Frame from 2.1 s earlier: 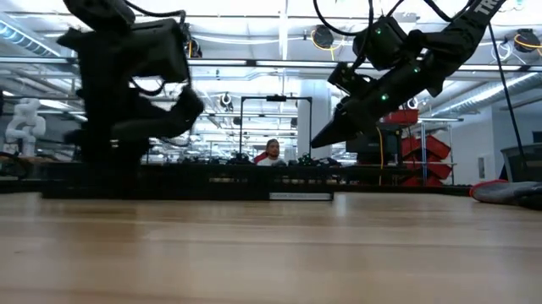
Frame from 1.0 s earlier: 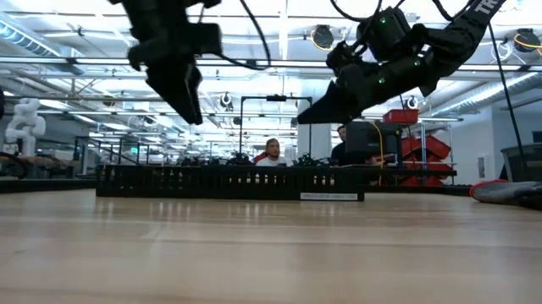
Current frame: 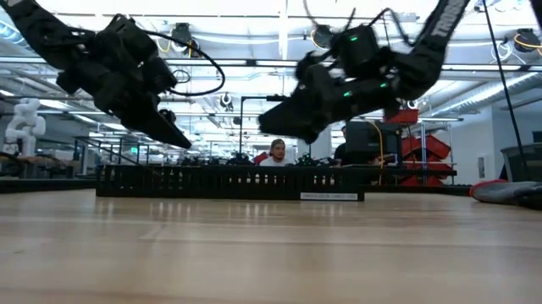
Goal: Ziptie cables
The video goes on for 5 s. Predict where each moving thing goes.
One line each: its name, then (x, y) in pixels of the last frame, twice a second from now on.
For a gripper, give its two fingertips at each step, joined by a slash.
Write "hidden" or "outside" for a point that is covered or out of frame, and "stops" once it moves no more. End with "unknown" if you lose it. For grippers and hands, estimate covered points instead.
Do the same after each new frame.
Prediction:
black slotted cable tray: (230, 183) (235, 183) (238, 183) (240, 183) stops
black cable bundle: (283, 173) (289, 173) (293, 173) (296, 173) (300, 173) (300, 173) (303, 173) (299, 173) (295, 173) (291, 173) (287, 173)
black zip tie: (125, 158) (132, 161) (135, 162) (140, 162) (145, 163) (146, 163) (150, 165) (152, 164) (155, 164) (158, 164) (161, 164)
robot's left gripper: (187, 139)/(177, 132) (190, 164)/(180, 157) (196, 144)/(186, 141) (200, 163)/(189, 162) (208, 159)/(200, 157) (210, 171)/(201, 170) (212, 173)/(206, 172) stops
robot's right gripper: (258, 118)/(259, 127) (224, 139)/(230, 145) (220, 131)/(224, 135) (218, 127)/(223, 132) (219, 127)/(223, 132) (219, 127)/(223, 132) (227, 155)/(231, 158) (234, 162)/(235, 162) (234, 170)/(234, 170) (232, 175)/(232, 175) (223, 179)/(223, 179)

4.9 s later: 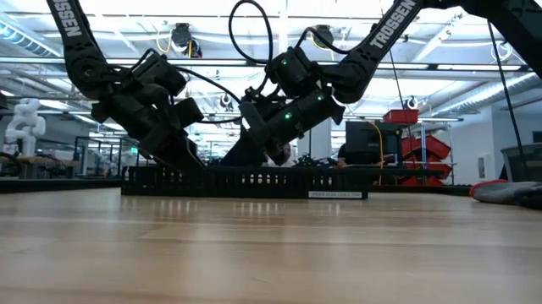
black zip tie: (161, 164) (162, 163) (162, 162) (165, 161) (167, 161) (170, 161) (172, 161) stops
robot's left gripper: (211, 175)/(207, 174) (206, 171)/(199, 167) (191, 174)/(184, 172) (196, 186)/(191, 186) (200, 188)/(195, 188) (201, 187)/(197, 187) (202, 187)/(198, 186) stops
robot's right gripper: (223, 178)/(223, 178) (224, 181)/(224, 181) (224, 181)/(224, 181) (224, 181)/(224, 181) (221, 178)/(221, 178) (205, 179)/(205, 179) (205, 168)/(205, 168) (223, 158)/(223, 158) (216, 170)/(216, 171) (214, 177)/(214, 177) (209, 175)/(209, 175)

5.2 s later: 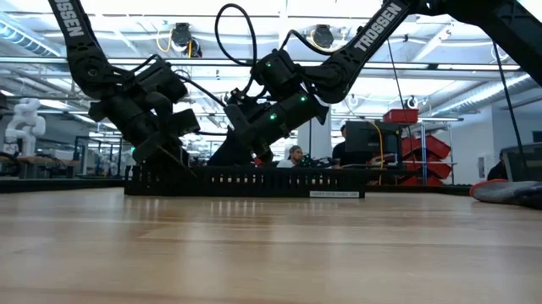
black slotted cable tray: (245, 182) (244, 182) (244, 182) (239, 182) (235, 182) (232, 182) (232, 182) (245, 182) (250, 183) stops
black cable bundle: (279, 173) (279, 173) (279, 173) (273, 173) (268, 173) (264, 173) (264, 173) (282, 173) (290, 173) (295, 173) (296, 173)
black zip tie: (176, 161) (173, 163) (176, 162) (189, 162) (202, 161) (213, 162) (222, 162) hidden hidden (134, 153) (138, 156)
robot's left gripper: (202, 183)/(199, 182) (200, 182)/(196, 182) (186, 156)/(180, 155) (183, 165)/(176, 165) (188, 145)/(186, 142) (177, 85)/(180, 74) (185, 112)/(194, 104) (188, 102)/(198, 95) (194, 101)/(196, 98) (180, 134)/(174, 130) (188, 166)/(177, 172)
robot's right gripper: (208, 176)/(209, 176) (210, 180)/(210, 180) (212, 182)/(212, 182) (213, 183)/(213, 183) (213, 183)/(213, 183) (203, 129)/(205, 131) (248, 151)/(251, 151) (273, 169)/(276, 169) (271, 121)/(275, 122) (254, 144)/(259, 145) (250, 159)/(256, 160)

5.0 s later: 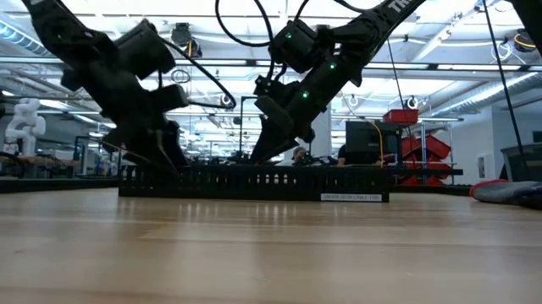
black slotted cable tray: (254, 183) (257, 183) (259, 182) (265, 182) (265, 182) (263, 182) (263, 182) (264, 183) (267, 183) stops
black zip tie: (138, 156) (147, 161) (165, 159) (182, 158) (189, 159) (195, 160) (204, 159) (203, 161) (208, 162) (219, 162) (224, 161)
robot's left gripper: (188, 166)/(177, 172) (191, 175)/(183, 181) (196, 171)/(192, 174) (203, 171)/(200, 173) (208, 181)/(207, 182) (203, 175)/(199, 176) (194, 171)/(192, 173) (194, 173)/(191, 176) (197, 170)/(194, 172) (203, 173)/(202, 173) (206, 173)/(205, 173)
robot's right gripper: (250, 159)/(256, 160) (235, 147)/(240, 150) (230, 159)/(235, 162) (231, 163)/(235, 165) (233, 176)/(234, 177) (235, 178)/(235, 178) (235, 179)/(235, 179) (236, 179)/(236, 179) (236, 180)/(236, 180) (234, 180)/(234, 180) (226, 186)/(226, 186)

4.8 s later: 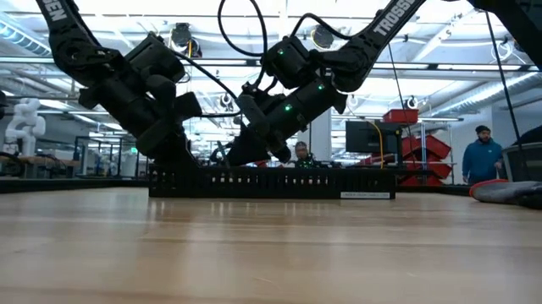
black zip tie: (226, 161) (221, 161) (218, 161) (218, 161) (218, 161) (218, 161) (210, 161) (210, 161) (218, 163) (235, 161) (235, 161)
robot's left gripper: (206, 175)/(205, 175) (203, 175)/(202, 174) (185, 158)/(182, 159) (178, 150)/(176, 150) (186, 148)/(180, 145) (192, 163)/(185, 165) (190, 172)/(186, 174) (198, 172)/(195, 173) (202, 171)/(200, 171) (205, 173)/(203, 173) (203, 167)/(198, 167)
robot's right gripper: (227, 188)/(227, 188) (226, 186)/(226, 186) (226, 186)/(226, 186) (225, 185)/(225, 185) (223, 184)/(223, 184) stops

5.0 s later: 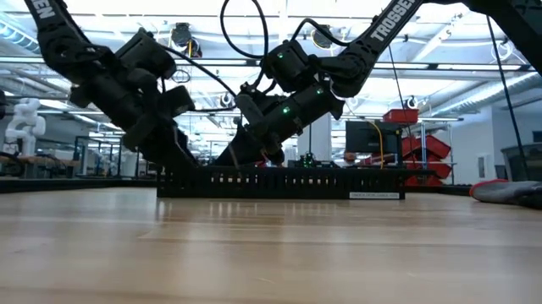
black slotted cable tray: (281, 183) (281, 183) (284, 183) (286, 182) (289, 182) (289, 182) (290, 182) stops
black zip tie: (235, 161) (235, 161) (239, 161) (244, 161) (248, 160) (252, 161) (255, 162) (258, 162) (261, 163) stops
robot's left gripper: (203, 167)/(198, 167) (188, 175)/(184, 178) (190, 174)/(187, 175) (198, 172)/(196, 172) (197, 169)/(195, 170) (202, 162)/(198, 160) (175, 151)/(170, 147) (187, 152)/(184, 148) (191, 172)/(187, 169) (188, 180)/(184, 179) (194, 186)/(191, 187)
robot's right gripper: (220, 181)/(220, 181) (221, 182)/(221, 182) (219, 179)/(219, 179) (213, 174)/(213, 174) (210, 164)/(211, 164) (211, 159)/(212, 161) (214, 146)/(215, 147) (212, 147)/(214, 148) (213, 147)/(214, 149) (214, 166)/(214, 167) (209, 170)/(209, 170)

